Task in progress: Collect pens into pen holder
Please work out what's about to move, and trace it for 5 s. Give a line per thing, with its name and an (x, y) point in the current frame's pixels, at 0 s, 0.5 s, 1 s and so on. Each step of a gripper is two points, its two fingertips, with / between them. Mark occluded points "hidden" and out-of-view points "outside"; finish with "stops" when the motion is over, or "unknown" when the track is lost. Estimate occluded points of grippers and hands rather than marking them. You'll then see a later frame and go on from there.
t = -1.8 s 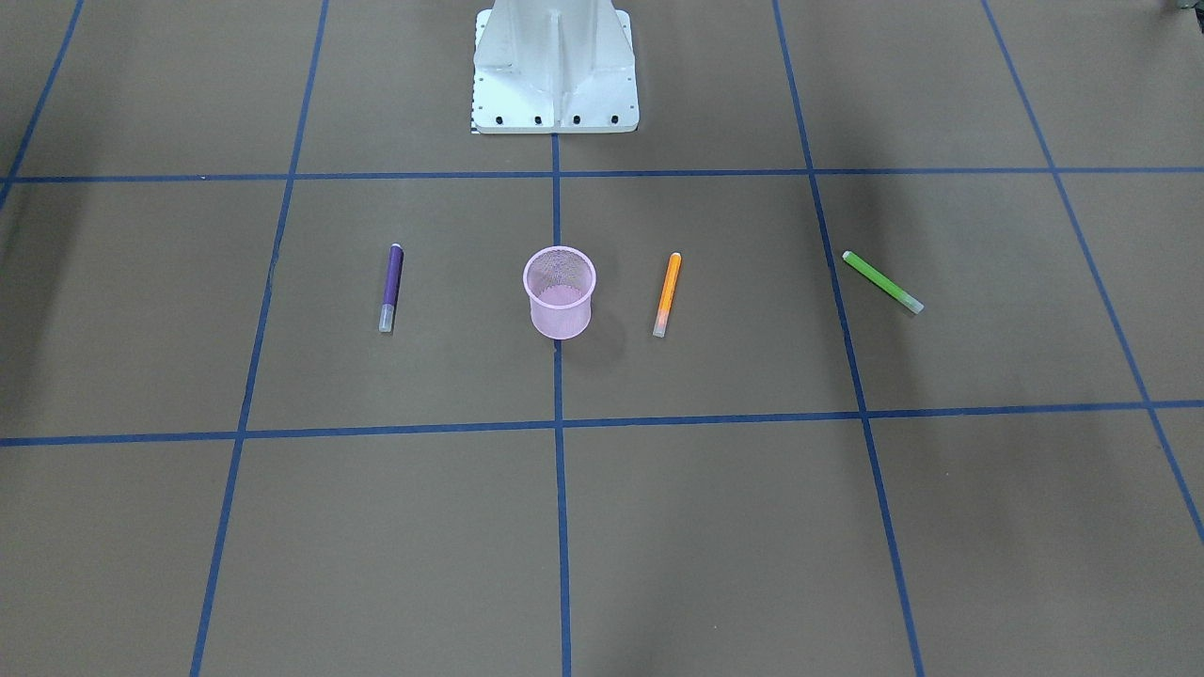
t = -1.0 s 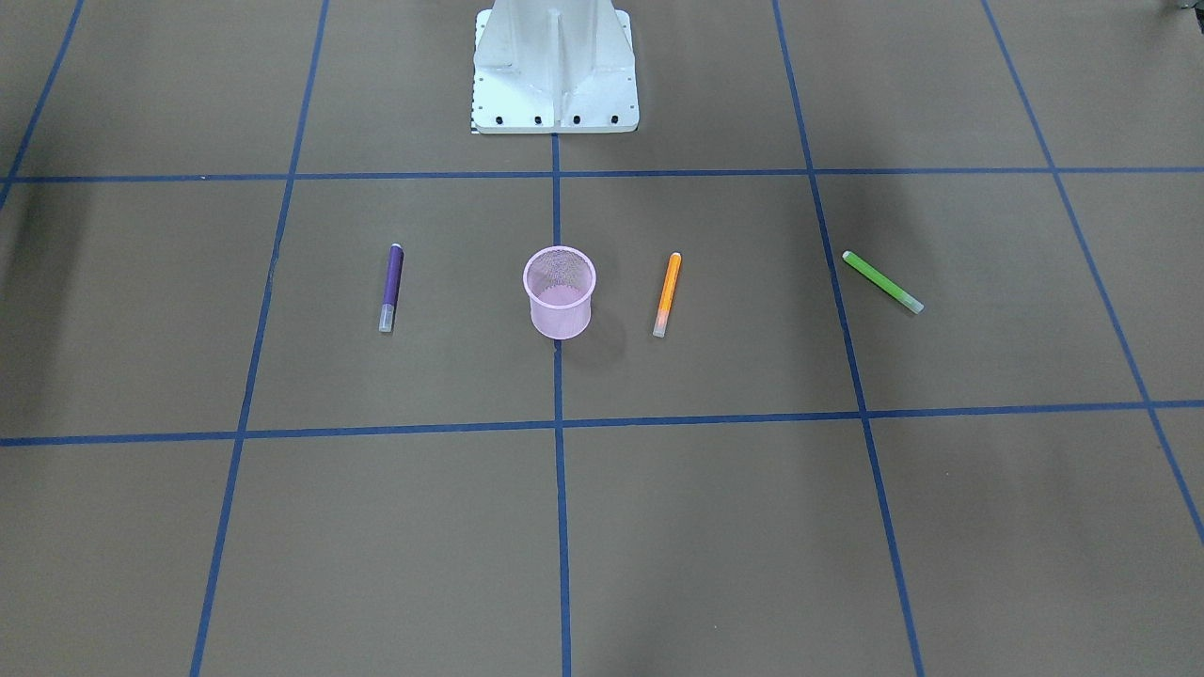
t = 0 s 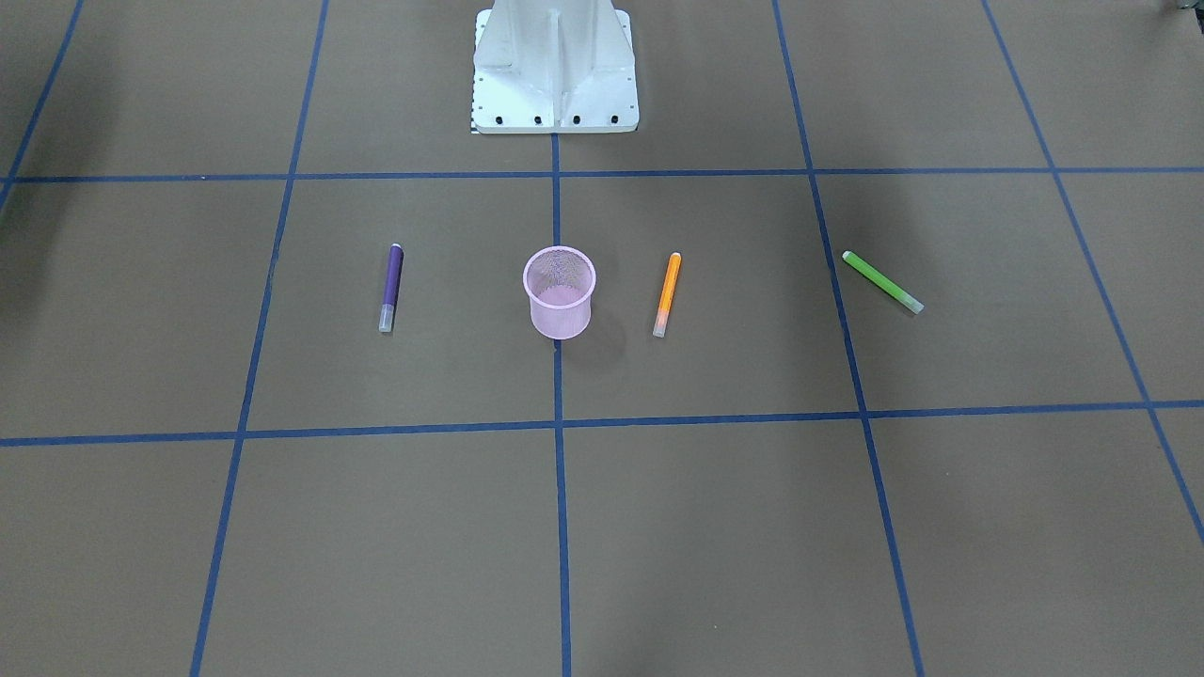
robot's right gripper: outside outside outside outside outside outside outside outside outside outside (183, 399)/(167, 409)

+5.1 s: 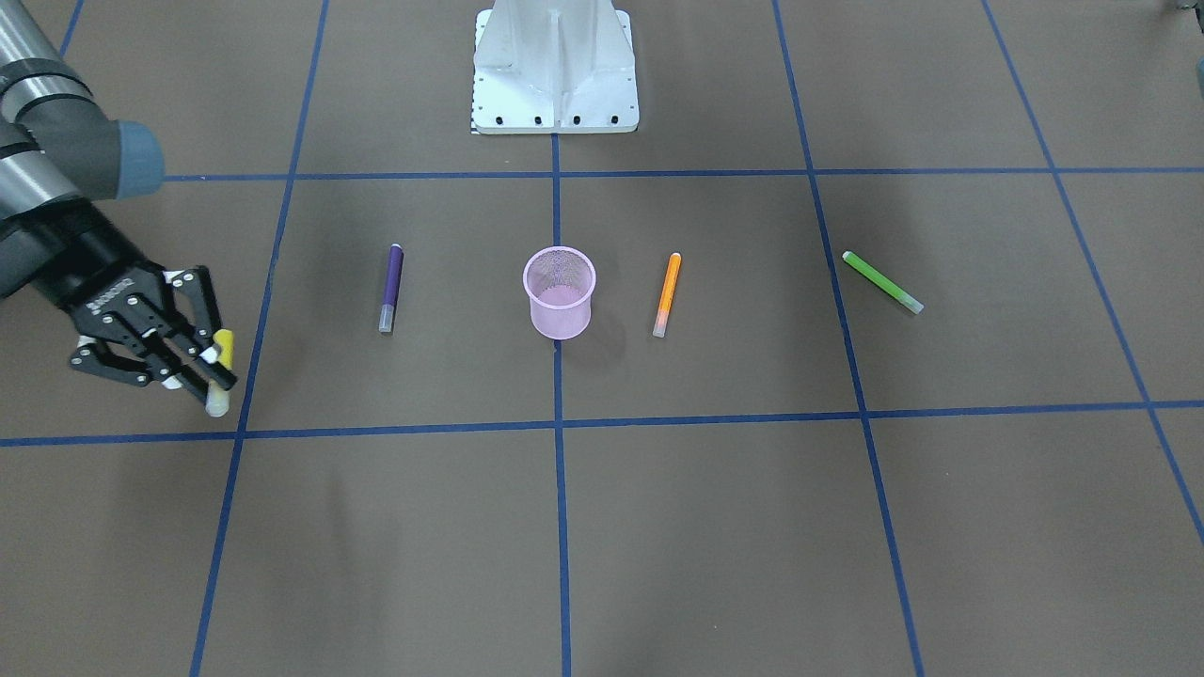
yellow pen: (220, 372) (397, 327) (485, 302) (517, 288) (549, 275) (562, 274) (560, 283) stops
robot's left gripper: outside outside outside outside outside outside outside/(1193, 327) outside/(1133, 329) (1127, 288)/(1075, 284) (1006, 271)/(959, 276) (970, 275)/(924, 289)
robot's right gripper: (235, 390)/(219, 401) (435, 335)/(421, 346) (551, 282)/(537, 292) (560, 271)/(547, 278) (569, 281)/(555, 287) (583, 277)/(562, 286) (602, 253)/(530, 285) (541, 329)/(463, 355) (379, 367)/(292, 379) (169, 391)/(78, 394) (35, 367)/outside

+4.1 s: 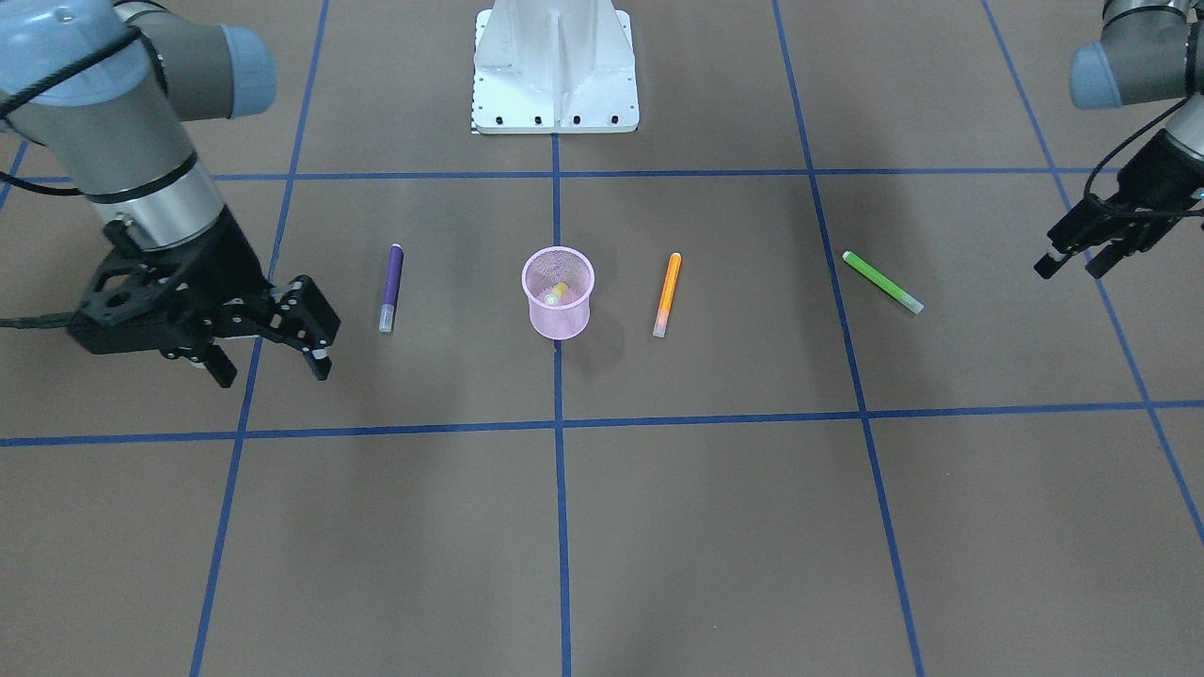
green pen: (882, 282) (882, 282) (882, 282) (882, 282) (882, 282) (882, 282) (883, 282) (883, 281) (884, 280) (849, 286) (814, 291)
robot's left gripper: (1090, 277)/(1042, 276) (988, 271)/(940, 278) (960, 280)/(914, 297) (921, 292)/(877, 314) (914, 294)/(881, 313) (914, 294)/(888, 310) (913, 292)/(888, 307) (909, 294)/(891, 305) (908, 294)/(893, 303) (897, 293)/(889, 298) (870, 303)/(860, 306)
robot's right gripper: (326, 375)/(239, 383) (112, 390)/(16, 396) (26, 361)/outside (19, 357)/outside stops

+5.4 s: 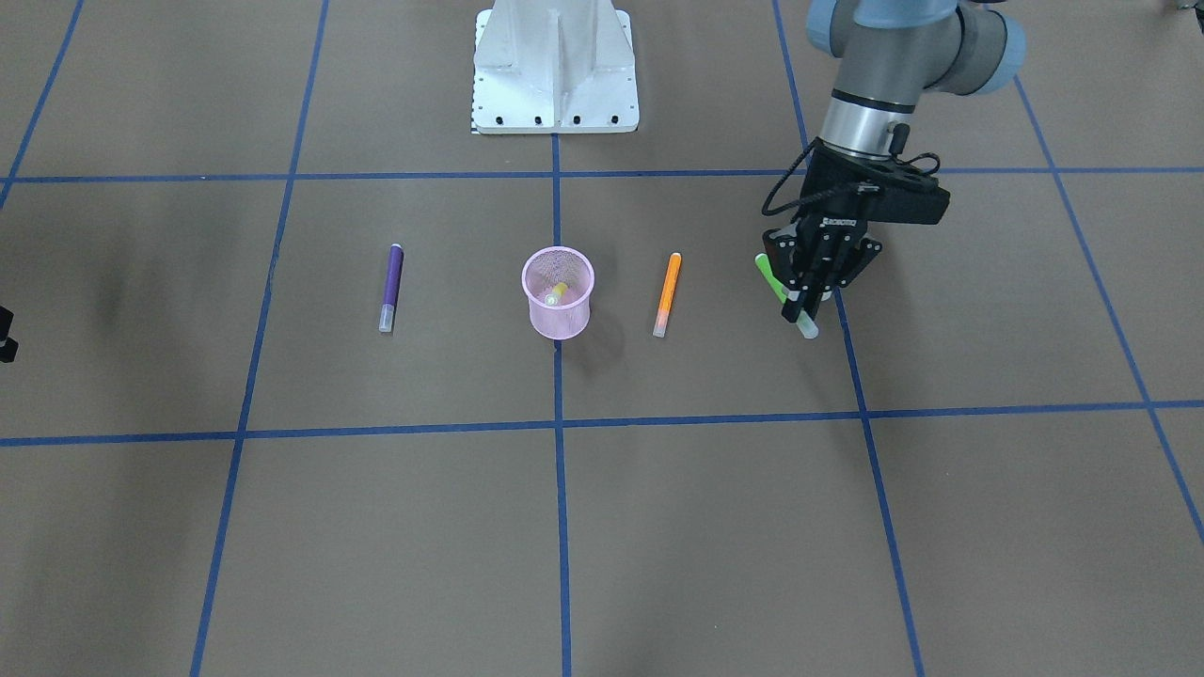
green pen: (786, 295) (695, 290) (605, 285) (558, 281) (553, 280) (554, 288) stops
robot's left gripper: (803, 320)/(790, 320) (667, 289)/(652, 285) (577, 298)/(562, 292) (552, 302)/(539, 296) (549, 300)/(536, 294) (547, 301)/(529, 292) (568, 291)/(501, 255) (629, 295)/(560, 261) (801, 308)/(732, 287) (958, 310)/(885, 295) (1024, 312)/(946, 296)
robot's right gripper: (11, 354)/outside (9, 354)/outside (6, 355)/outside (3, 356)/outside (3, 355)/outside (6, 355)/outside (15, 363)/outside (103, 360)/(4, 386) (207, 347)/(117, 364) (320, 319)/(241, 323) (393, 303)/(322, 301)

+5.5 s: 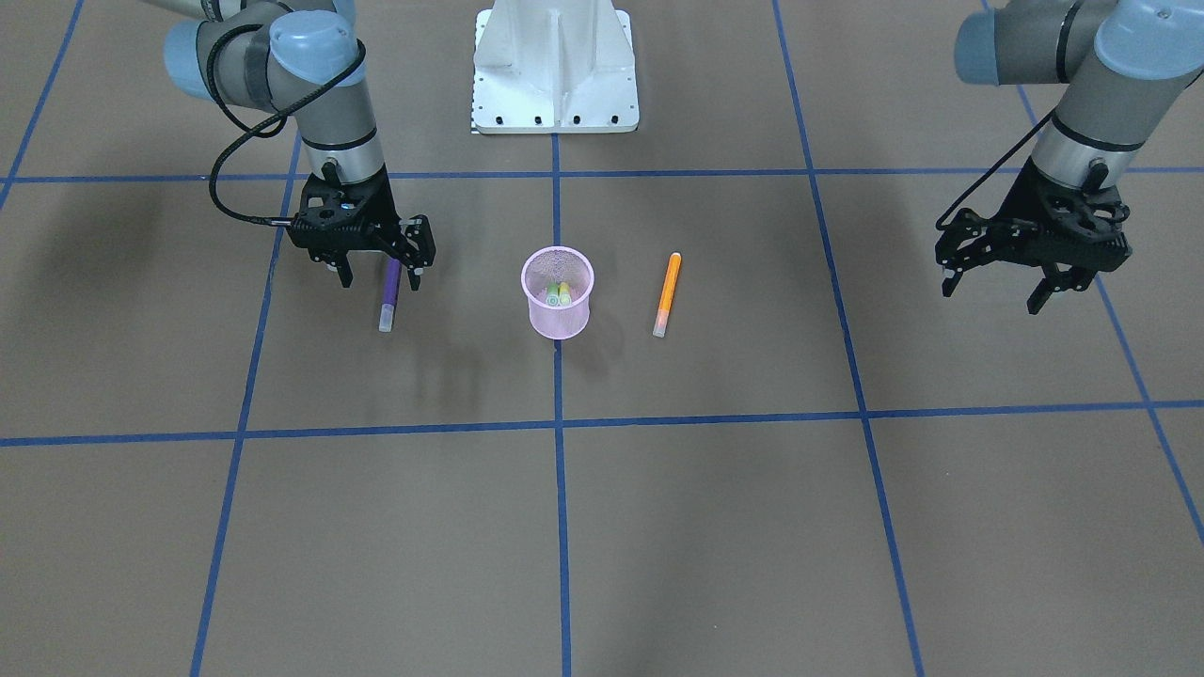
purple pen: (391, 288) (391, 288) (391, 288) (392, 291) (393, 296) (394, 301) (433, 302) (472, 300) (513, 267) (520, 265) (538, 280)
robot's left gripper: (1026, 310)/(948, 294) (1026, 309)/(947, 292) (1026, 308)/(946, 292) (1025, 309)/(945, 292) (1025, 309)/(945, 292) (1024, 309)/(945, 292) (1019, 315)/(941, 299) (1016, 320)/(939, 306) (1012, 331)/(935, 317) stops
robot's right gripper: (415, 288)/(353, 286) (414, 294)/(350, 297) (420, 304)/(363, 307) (405, 311)/(381, 312) (396, 313)/(384, 314) (401, 325)/(389, 326) (426, 341)/(411, 341) (476, 315)/(462, 315) (514, 281)/(501, 282) (522, 275)/(508, 276) (540, 279)/(507, 281)

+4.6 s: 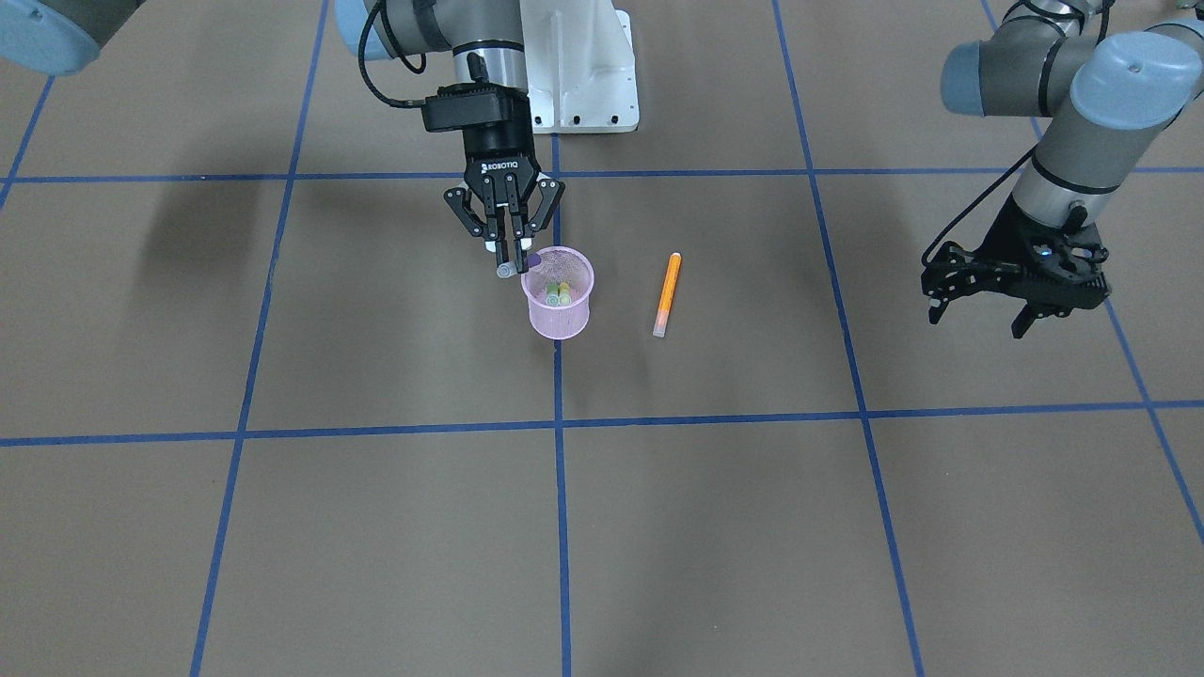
purple pen: (521, 265) (540, 282) (553, 293) stops
robot's left gripper: (1011, 334)/(934, 320) (1011, 335)/(934, 321) (931, 337)/(859, 318) (795, 322)/(730, 299) (739, 324)/(677, 303) (716, 313)/(661, 297) (698, 304)/(656, 290) (693, 303)/(653, 290) (683, 300)/(649, 289) (676, 299)/(651, 291) (667, 300)/(656, 296)
robot's right gripper: (522, 277)/(508, 278) (546, 277)/(504, 279) (549, 293)/(477, 296) (441, 336)/(363, 337) (363, 344)/(281, 351) (320, 348)/(235, 362) (308, 350)/(223, 364) stops

